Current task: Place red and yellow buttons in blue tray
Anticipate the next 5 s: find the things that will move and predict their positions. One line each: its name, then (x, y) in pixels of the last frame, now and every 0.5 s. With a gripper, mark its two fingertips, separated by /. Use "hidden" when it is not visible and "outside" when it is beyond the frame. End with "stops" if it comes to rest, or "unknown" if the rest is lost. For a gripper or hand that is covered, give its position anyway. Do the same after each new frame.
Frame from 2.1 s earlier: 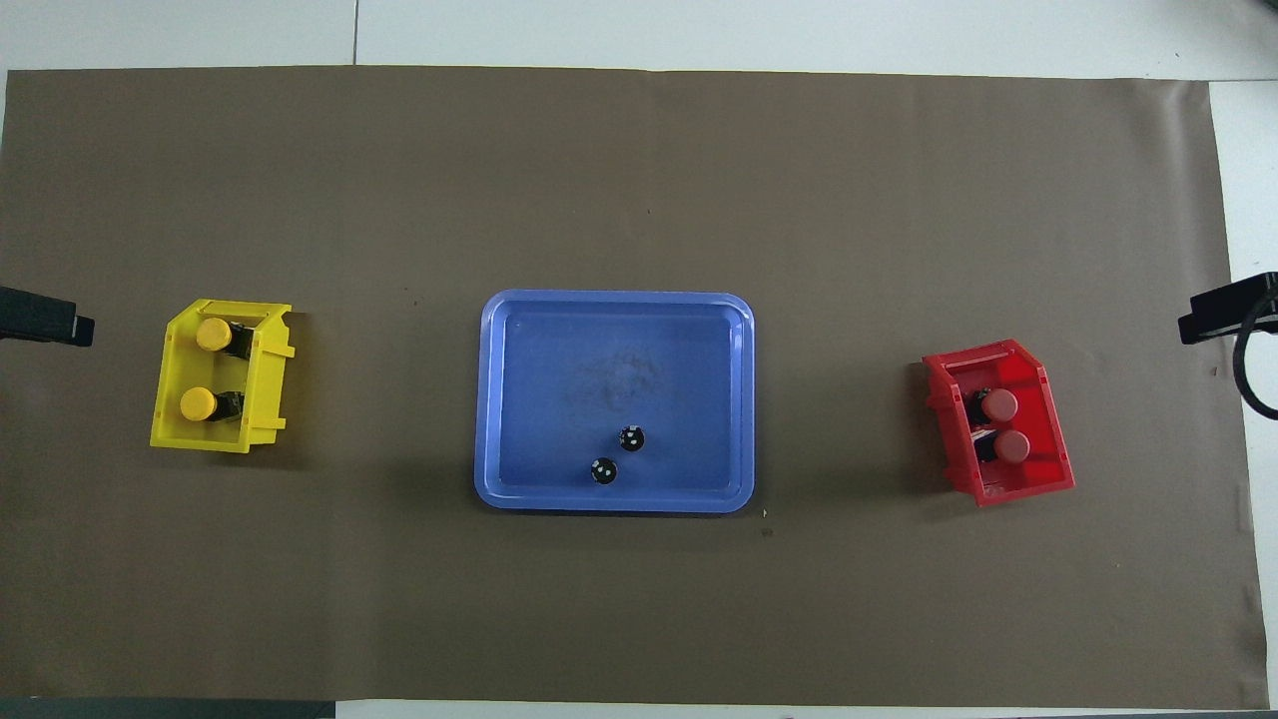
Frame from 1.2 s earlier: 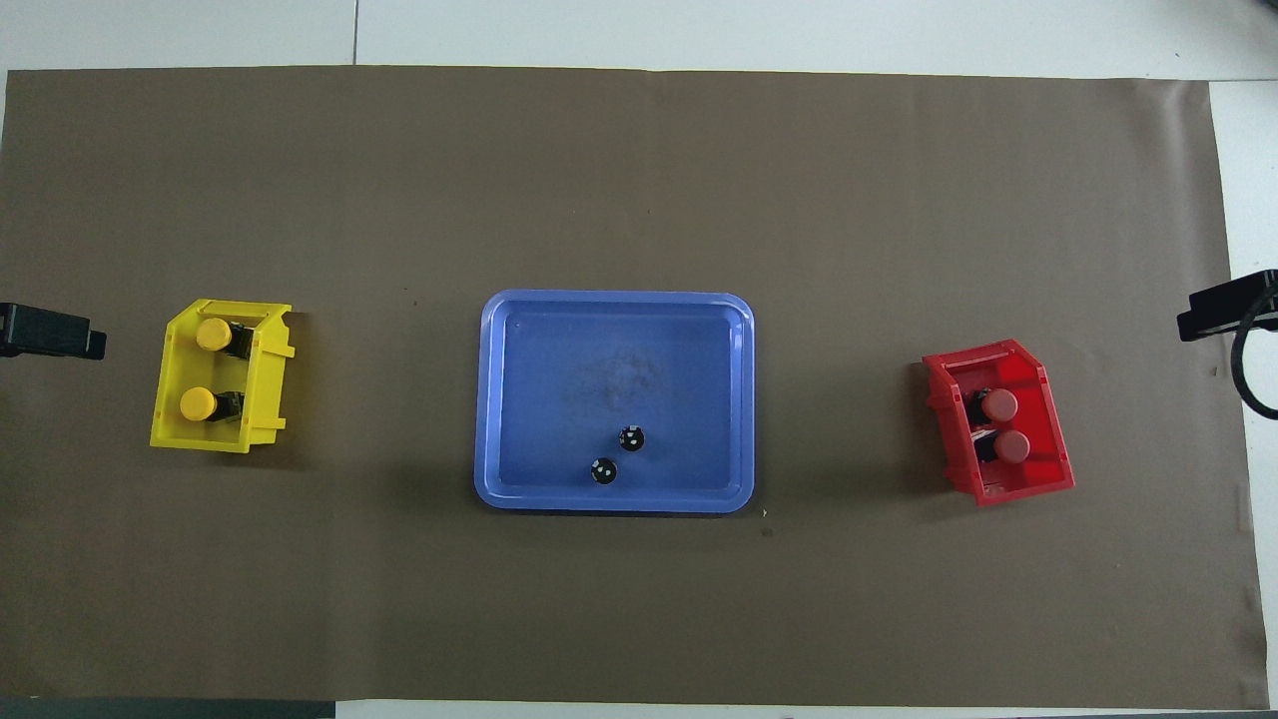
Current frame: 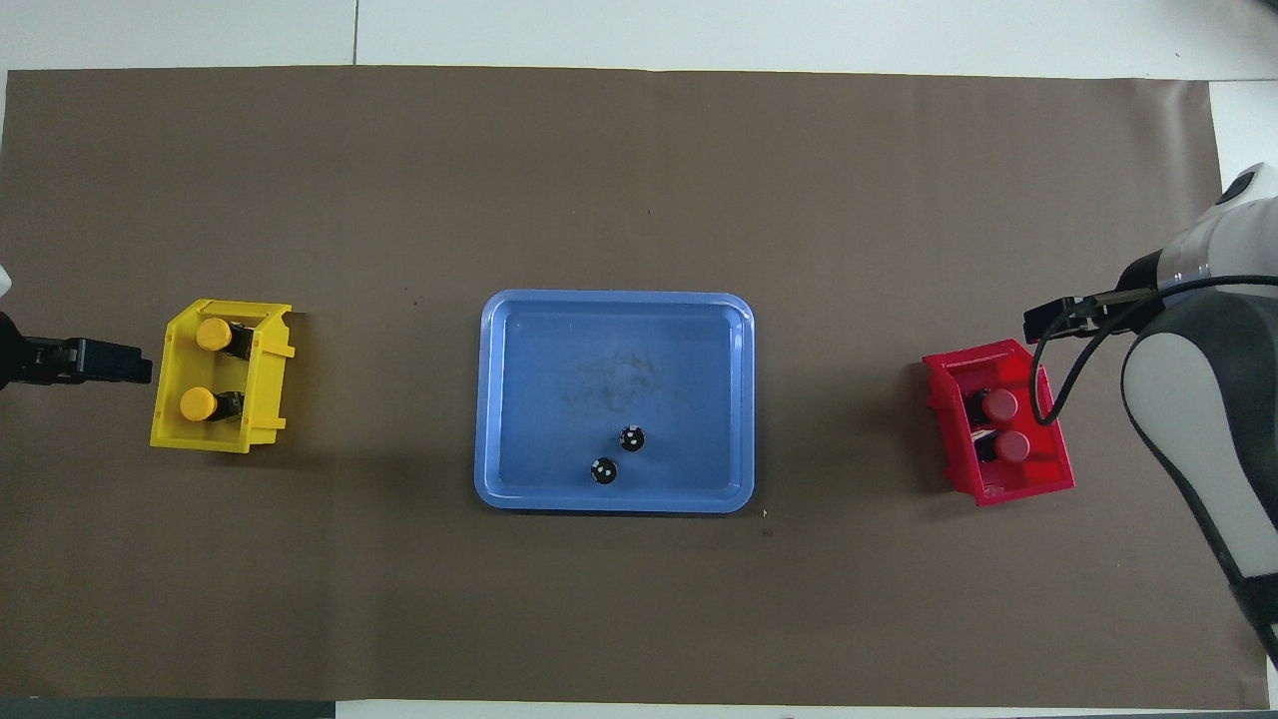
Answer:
yellow push button: (210, 405) (210, 405) (210, 405) (210, 405) (210, 405) (210, 405) (210, 405) (210, 405) (210, 405) (186, 386) (170, 357)
red push button: (992, 405) (992, 405) (992, 405) (992, 405) (992, 405) (992, 405) (1011, 385) (969, 327) hidden hidden hidden
robot's left gripper: (138, 369)/(45, 371) (179, 382)/(106, 386) (196, 379)/(136, 383) (219, 393)/(161, 396) (222, 394)/(165, 398) (225, 396)/(169, 400) (227, 396)/(174, 399) (224, 396)/(180, 398) (219, 396)/(186, 398) (202, 380)/(168, 382) (173, 336)/(131, 343)
robot's right gripper: (1112, 322)/(1033, 331) (1061, 352)/(1003, 360) (1041, 359)/(988, 367) (1021, 375)/(972, 384) (1019, 388)/(972, 397) (1012, 393)/(976, 401) (1024, 382)/(992, 390) (1035, 306)/(998, 315) (737, 316)/(700, 316) (669, 316)/(636, 315) (657, 336)/(625, 335)

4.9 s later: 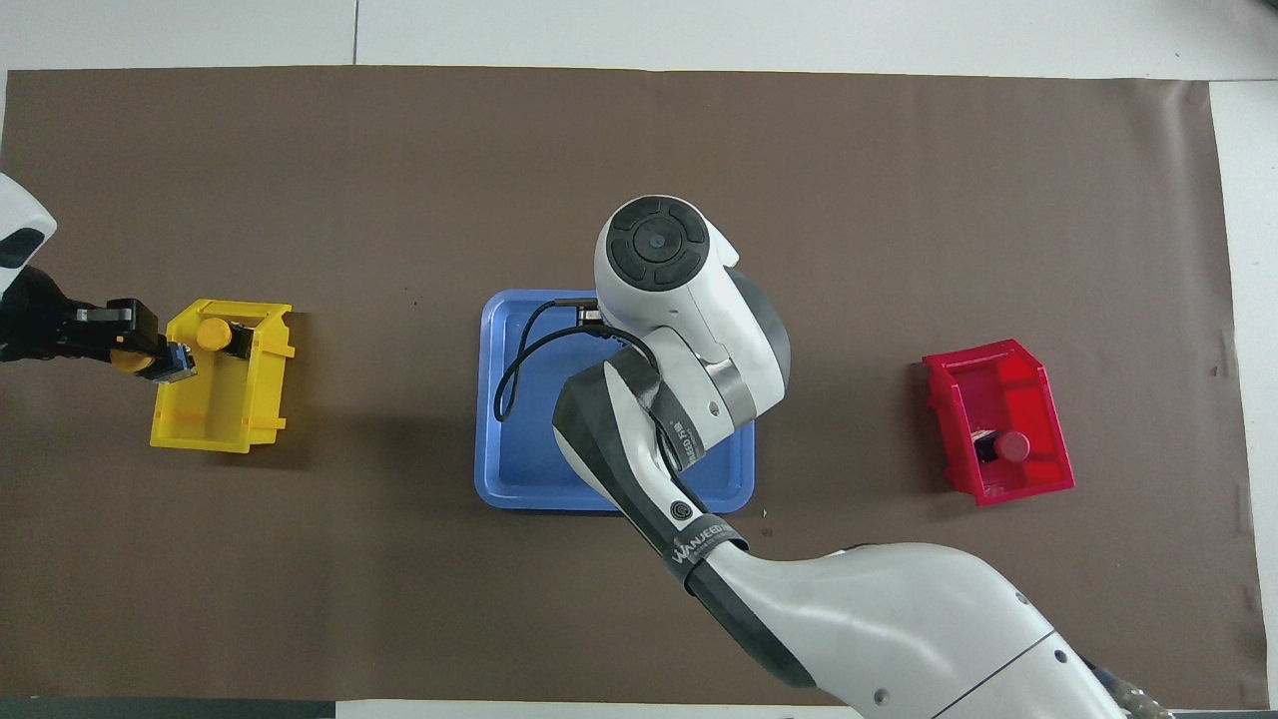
yellow push button: (152, 359) (325, 337) (465, 309) (535, 305) (575, 325) (579, 338) stops
red push button: (1002, 445) (1002, 445) (1002, 445) (1002, 445) (1002, 445) (1002, 445) (1002, 445) (1002, 445) (1002, 445) (1006, 407) hidden
robot's left gripper: (158, 342)/(117, 347) (333, 316)/(294, 328) (480, 285)/(447, 303) (551, 276)/(520, 296) (586, 304)/(558, 322) (590, 318)/(563, 336) (599, 313)/(553, 344) (585, 310)/(522, 352) (416, 290)/(331, 313) (221, 270)/(128, 279) (163, 280)/(67, 283)
robot's right gripper: (657, 334)/(625, 333) (671, 334)/(614, 331) (865, 260)/(778, 257) (1021, 334)/(937, 341) (1049, 393)/(979, 402) (1031, 420)/(973, 428) (1041, 428)/(989, 437) (1036, 440)/(985, 449) (1024, 446)/(993, 451) (1043, 412)/(1010, 419) (851, 328)/(813, 330)

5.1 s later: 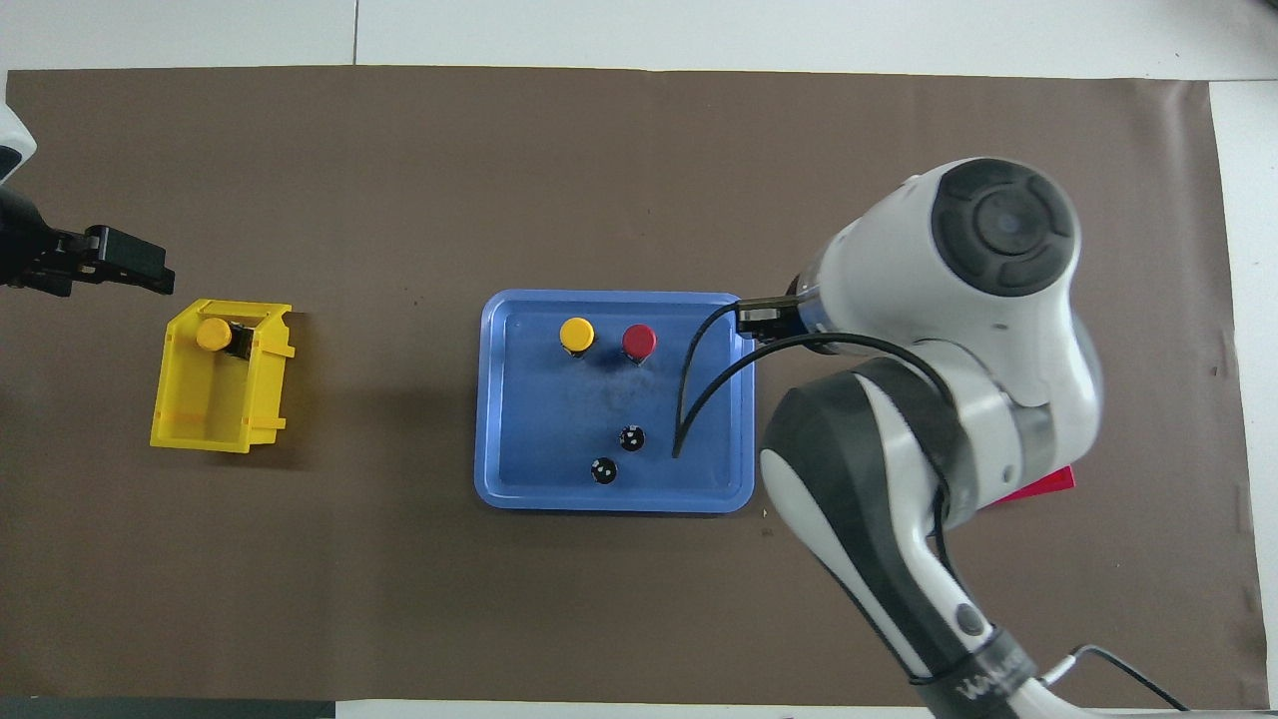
yellow push button: (224, 337) (224, 337) (224, 337) (224, 337) (224, 337) (224, 337) (223, 337) (207, 333) (257, 320) (403, 311) (485, 340)
robot's left gripper: (160, 280)/(63, 283) (179, 298)/(95, 300) (200, 312)/(140, 315) (214, 313)/(157, 318) (229, 321)/(175, 328) (234, 323)/(183, 330) (226, 325)/(194, 329) (215, 322)/(181, 327) (252, 285)/(210, 297) (419, 283)/(385, 297) (496, 321)/(463, 332)
robot's right gripper: (799, 329)/(762, 330) (733, 336)/(699, 335) (725, 341)/(693, 339) (740, 336)/(680, 333) (927, 262)/(836, 251) (1192, 270)/(1077, 262) outside/(1228, 315) outside/(1210, 328) stops

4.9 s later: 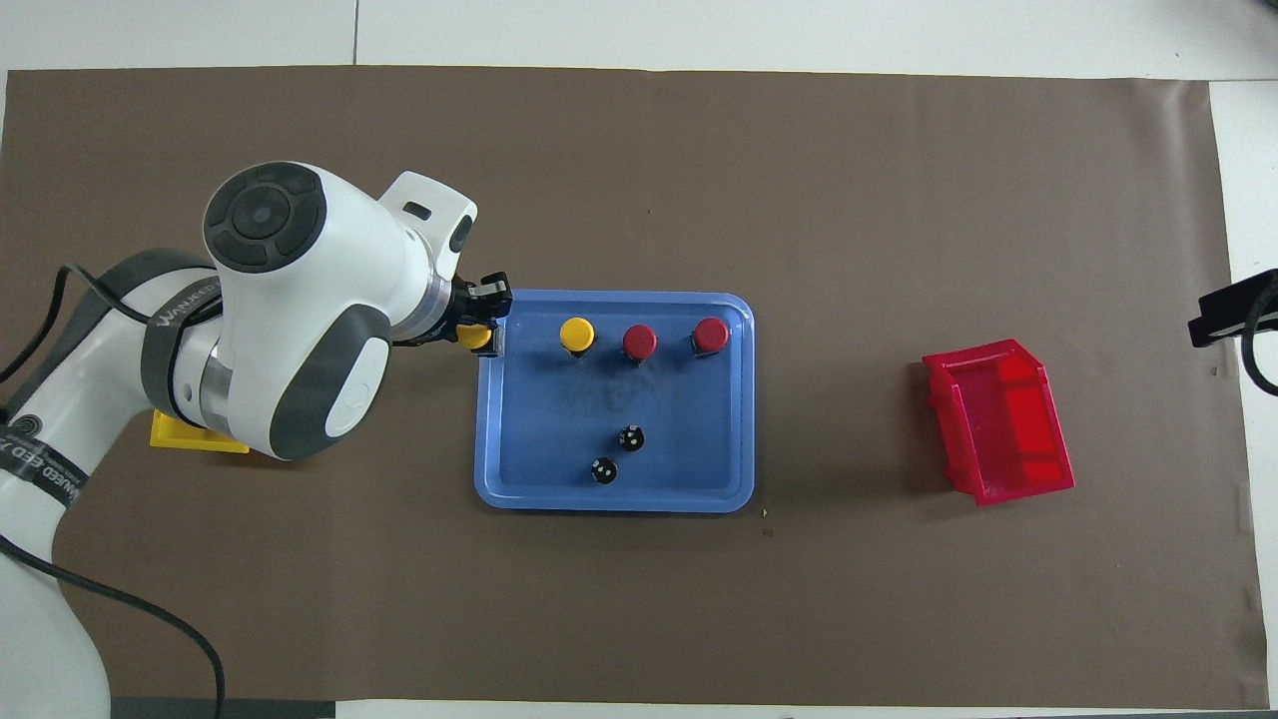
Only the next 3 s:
yellow push button: (477, 337) (507, 346) stops
robot's left gripper: (483, 313)/(450, 325) (515, 325)/(483, 336) (518, 329)/(487, 340) (526, 325)/(482, 341) (512, 315)/(449, 337) (341, 292)/(250, 306) (189, 334)/(84, 335)

